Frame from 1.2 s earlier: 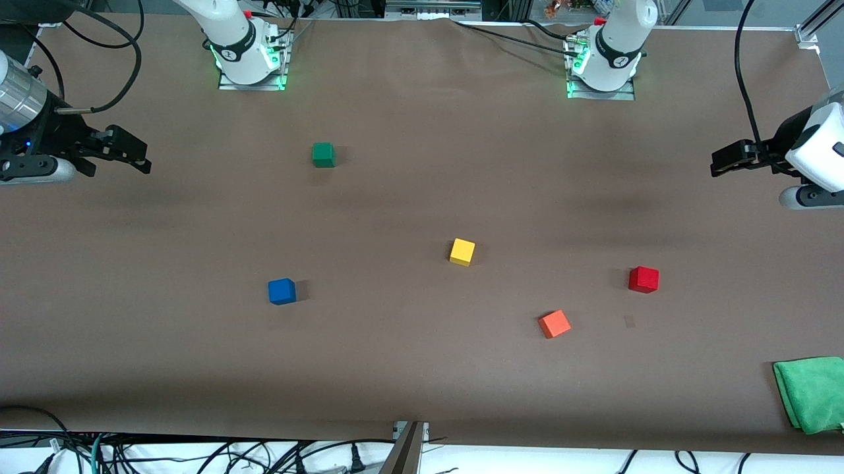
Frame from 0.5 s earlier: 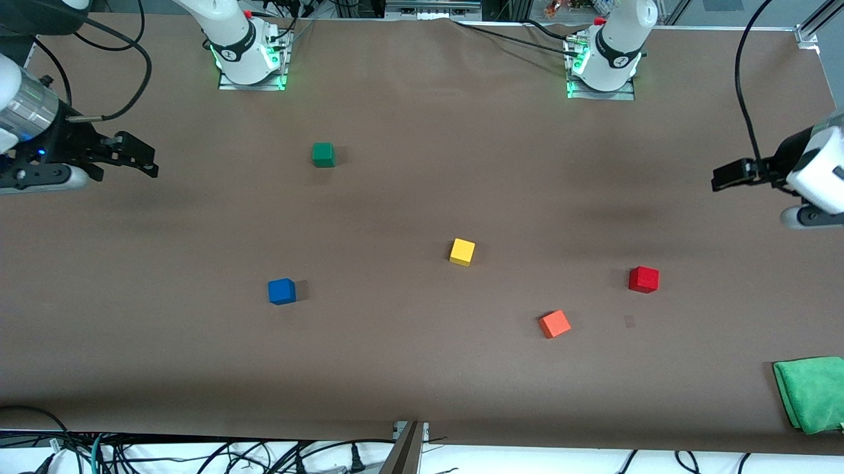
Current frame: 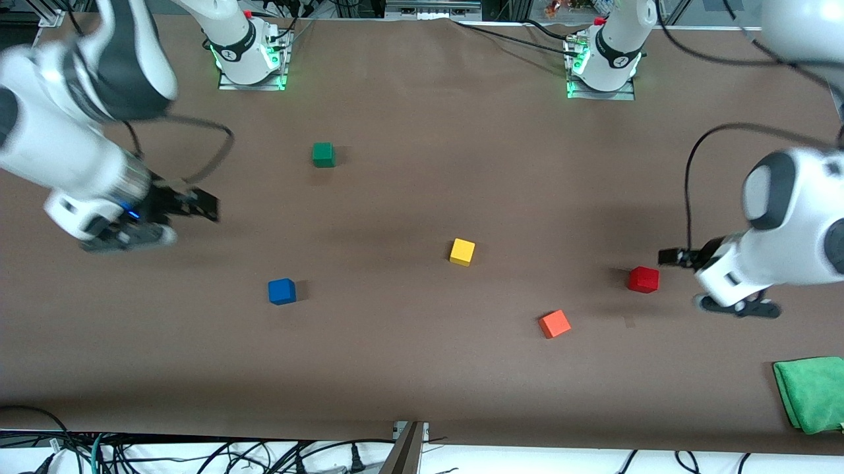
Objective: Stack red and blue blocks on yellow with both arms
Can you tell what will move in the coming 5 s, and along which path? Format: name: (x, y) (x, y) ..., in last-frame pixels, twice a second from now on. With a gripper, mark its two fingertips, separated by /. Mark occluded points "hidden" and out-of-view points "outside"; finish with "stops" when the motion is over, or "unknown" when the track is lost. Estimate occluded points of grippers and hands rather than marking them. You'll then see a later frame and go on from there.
red block: (644, 279) (644, 279) (643, 279) (640, 279) hidden hidden (461, 242) stops
blue block: (281, 291) (281, 291) (281, 291) (279, 290) (269, 284) (261, 278) (265, 276) (275, 277) (294, 278) (323, 276) (403, 250)
robot's left gripper: (662, 262)/(705, 266) (638, 282)/(674, 290) (630, 278)/(665, 286) (626, 278)/(646, 283) (562, 282)/(584, 289) (471, 244)/(492, 250) (450, 232)/(470, 238) (449, 240)/(469, 246) (447, 241)/(475, 249) (476, 253)/(517, 259) (586, 266)/(635, 263)
robot's right gripper: (171, 225)/(216, 220) (237, 284)/(275, 281) (257, 295)/(292, 291) (265, 295)/(289, 292) (261, 293)/(282, 290) (246, 282)/(270, 279) (251, 280)/(276, 278) (263, 281)/(288, 280) (274, 283)/(298, 283) (309, 279)/(333, 281) (404, 245)/(425, 252)

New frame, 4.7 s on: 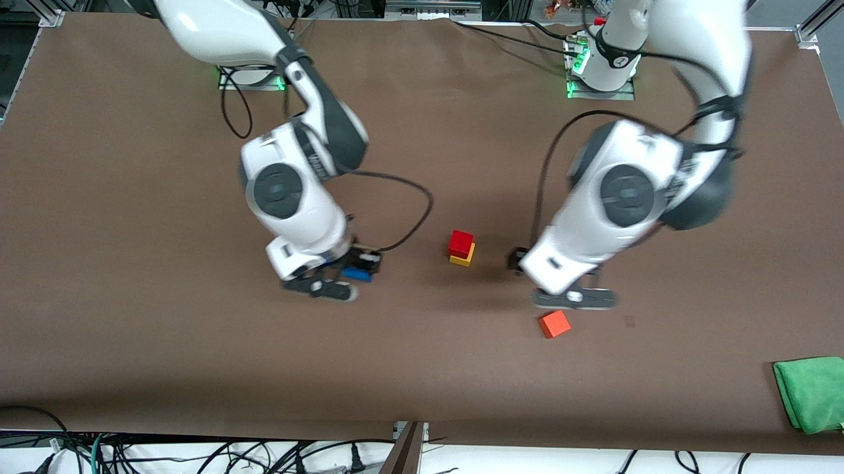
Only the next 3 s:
blue block: (359, 267) (430, 240) (459, 231) (461, 236) stops
robot's left gripper: (517, 270)/(562, 272) (634, 251)/(686, 249) (724, 206)/(782, 207) (709, 186)/(763, 186) stops
robot's right gripper: (345, 267)/(368, 272) (434, 232)/(454, 240) (450, 221)/(470, 230) (451, 235)/(471, 243) (445, 234)/(477, 246) (403, 240)/(441, 256) (250, 243)/(293, 256)

